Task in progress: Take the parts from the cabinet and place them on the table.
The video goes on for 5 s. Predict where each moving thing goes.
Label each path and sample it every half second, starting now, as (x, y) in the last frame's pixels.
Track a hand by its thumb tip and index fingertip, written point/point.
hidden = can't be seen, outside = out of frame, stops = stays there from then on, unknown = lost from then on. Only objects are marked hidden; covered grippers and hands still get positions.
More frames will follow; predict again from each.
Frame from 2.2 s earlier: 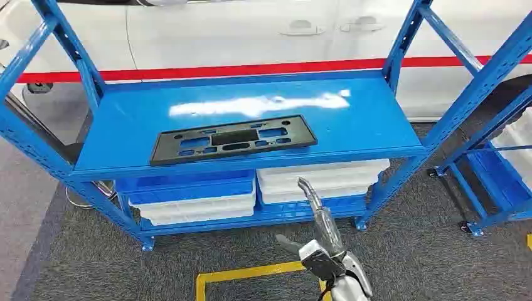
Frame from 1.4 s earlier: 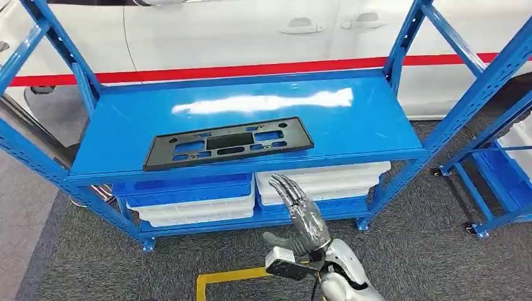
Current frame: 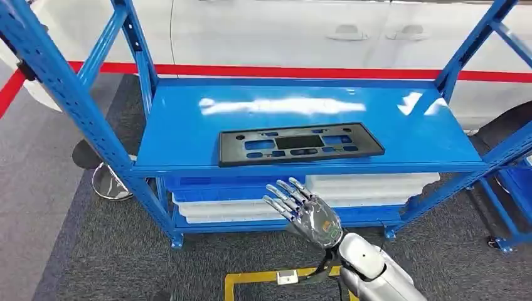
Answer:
black license plate holder: (298, 144) (303, 146) (314, 146) (324, 146) (327, 147) (326, 147) (321, 150) (320, 163) (318, 165) (318, 161) (320, 160)
right robot hand: (288, 228)/(264, 197) (288, 224)/(268, 190) (290, 216)/(281, 176) (291, 211)/(290, 165) (288, 214)/(287, 167) (287, 214)/(285, 167) (289, 207)/(288, 160) (290, 204)/(288, 158) (302, 194)/(296, 148) (318, 181)/(308, 134) (330, 177)/(322, 133)

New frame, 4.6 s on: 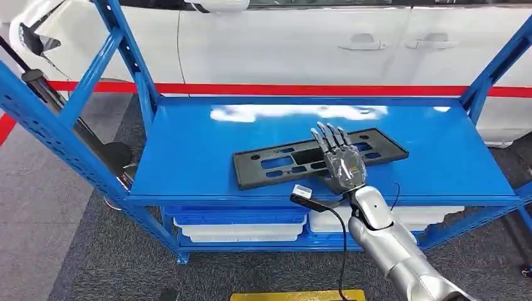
black license plate holder: (318, 158) (320, 160) (315, 161) (317, 159) (313, 160) (313, 161) (312, 161) (287, 175) (255, 191) (248, 194) (249, 208)
right robot hand: (322, 177)/(312, 130) (332, 177)/(324, 134) (322, 176)/(314, 144) (327, 176)/(322, 154) (323, 177)/(318, 158) (323, 177)/(317, 158) (321, 177)/(316, 159) (317, 197)/(309, 173) (314, 225)/(303, 191) (313, 231)/(303, 192) (313, 243)/(303, 203)

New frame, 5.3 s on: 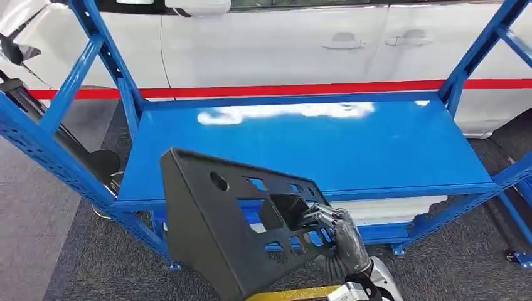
black license plate holder: (251, 221) (258, 235) (271, 244) (281, 245) (301, 243) (301, 248) (302, 247) (302, 249) (302, 251) (300, 255) (299, 259)
right robot hand: (314, 254)/(303, 215) (317, 271)/(306, 233) (325, 292)/(314, 253) (326, 298)/(317, 264) (332, 299)/(330, 269) (326, 300)/(332, 279) (325, 300)/(332, 279) (324, 300)/(331, 280) (324, 300)/(331, 282) stops

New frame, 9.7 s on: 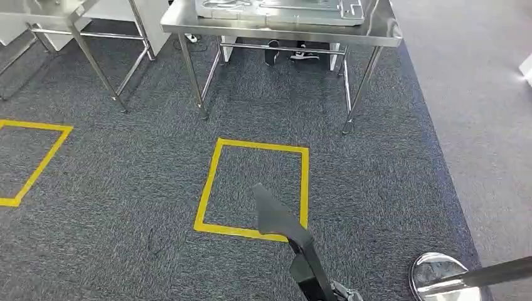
black license plate holder: (299, 252) (293, 251) (306, 245) (318, 239) (328, 192) (339, 146) (325, 133) (311, 121) (307, 115) (306, 111) (305, 111)
right robot hand: (322, 300)/(329, 285) (318, 300)/(324, 284) (327, 297)/(332, 277) (337, 293)/(341, 269) (345, 241)/(352, 218) (353, 190)/(362, 166) (340, 165)/(343, 143) (327, 141)/(323, 120) (321, 129)/(315, 108) (318, 125)/(311, 104) (316, 125)/(309, 105)

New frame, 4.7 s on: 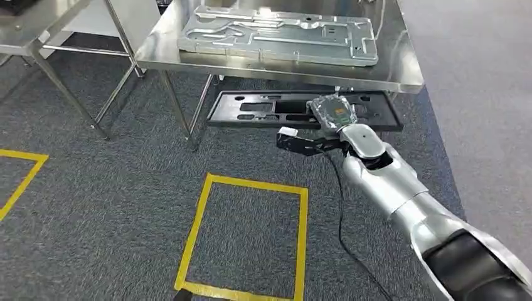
black license plate holder: (304, 110) (306, 111) (308, 112) (310, 111) (311, 107) (307, 109) (305, 118) (306, 130) (306, 142) stops
right robot hand: (316, 123)/(308, 103) (317, 126)/(309, 106) (317, 129)/(309, 108) (319, 129)/(311, 108) (321, 123)/(314, 103) (320, 124)/(313, 104) (319, 133)/(312, 112) (319, 145)/(312, 124) (319, 157)/(312, 135) (320, 161)/(311, 135) (320, 160)/(309, 126)

